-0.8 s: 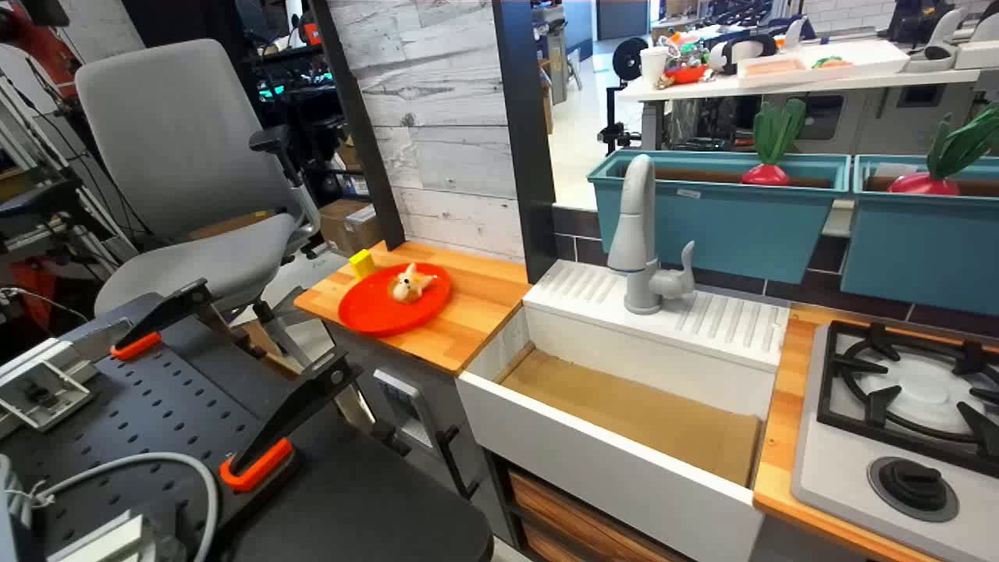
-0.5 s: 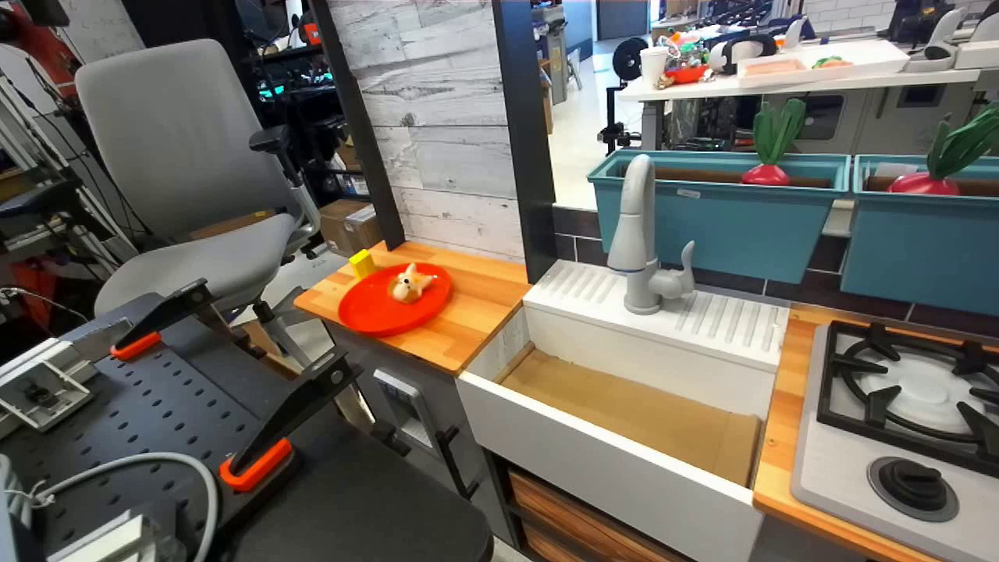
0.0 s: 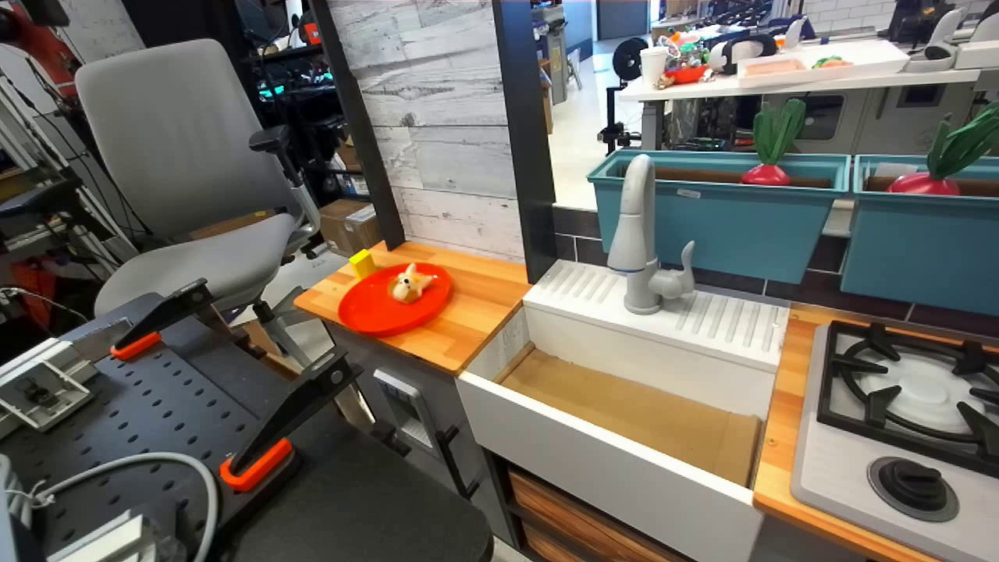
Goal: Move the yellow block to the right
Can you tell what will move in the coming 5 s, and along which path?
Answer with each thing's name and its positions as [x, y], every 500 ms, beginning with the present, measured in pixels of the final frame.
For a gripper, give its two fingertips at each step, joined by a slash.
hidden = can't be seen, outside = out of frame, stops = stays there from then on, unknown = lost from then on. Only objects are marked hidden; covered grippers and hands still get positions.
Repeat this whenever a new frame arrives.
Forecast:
yellow block: [362, 265] [362, 265] [362, 265] [362, 265] [362, 265] [362, 265] [362, 266] [361, 267] [359, 251] [374, 220] [408, 229]
gripper: outside/[57, 18] outside/[57, 18] outside/[121, 32] [263, 129]/[225, 129] [342, 206]/[308, 194] [375, 239]/[346, 225] [381, 261]/[354, 246] [376, 268]/[362, 260] [374, 258]/[365, 254] [386, 219]/[378, 215] [424, 229]/[416, 224]

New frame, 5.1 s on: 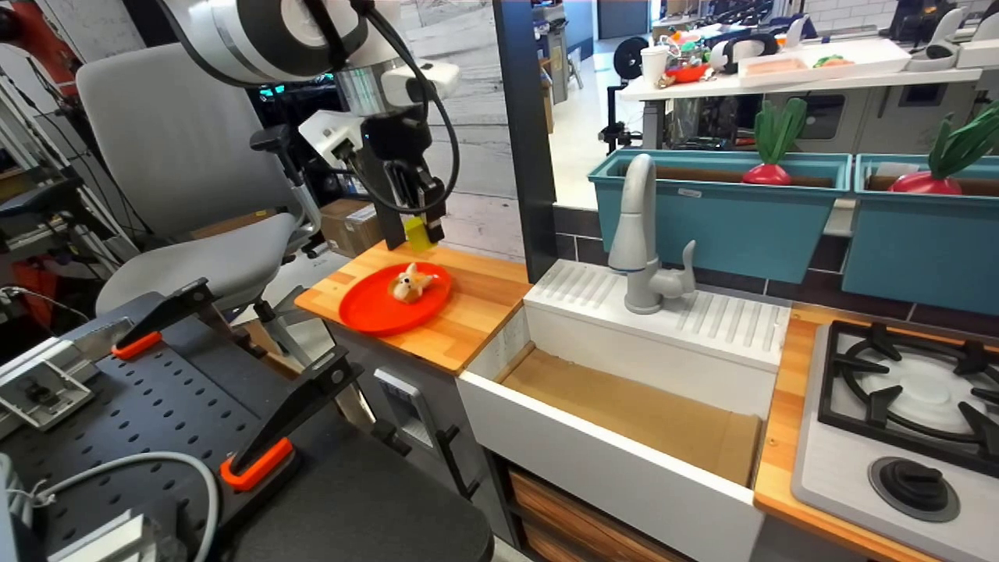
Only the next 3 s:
yellow block: [418, 234] [444, 276] [463, 292] [477, 292] stops
gripper: [436, 240]/[428, 233] [465, 284]/[457, 274] [480, 302]/[472, 292] [492, 300]/[484, 290] [499, 299]/[492, 290] [499, 303]/[486, 286] [477, 276]/[455, 251]

